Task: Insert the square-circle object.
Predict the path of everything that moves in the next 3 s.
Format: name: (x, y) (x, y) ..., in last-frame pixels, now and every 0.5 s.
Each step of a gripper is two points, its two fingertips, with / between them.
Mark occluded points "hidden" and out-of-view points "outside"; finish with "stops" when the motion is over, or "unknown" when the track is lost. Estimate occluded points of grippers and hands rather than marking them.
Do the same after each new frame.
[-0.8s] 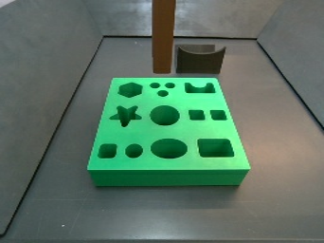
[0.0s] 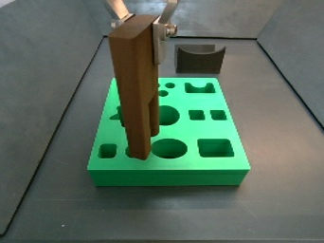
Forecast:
brown square-circle peg: (138, 84) (130, 86) (121, 89) (113, 97) (109, 107) (111, 120) (113, 133)
robot gripper: (159, 62)/(130, 59) (154, 69)/(131, 62) (146, 78)/(132, 67) (132, 92)/(129, 79) (124, 103)/(123, 90) (126, 119)/(125, 106) (128, 135)/(127, 121)

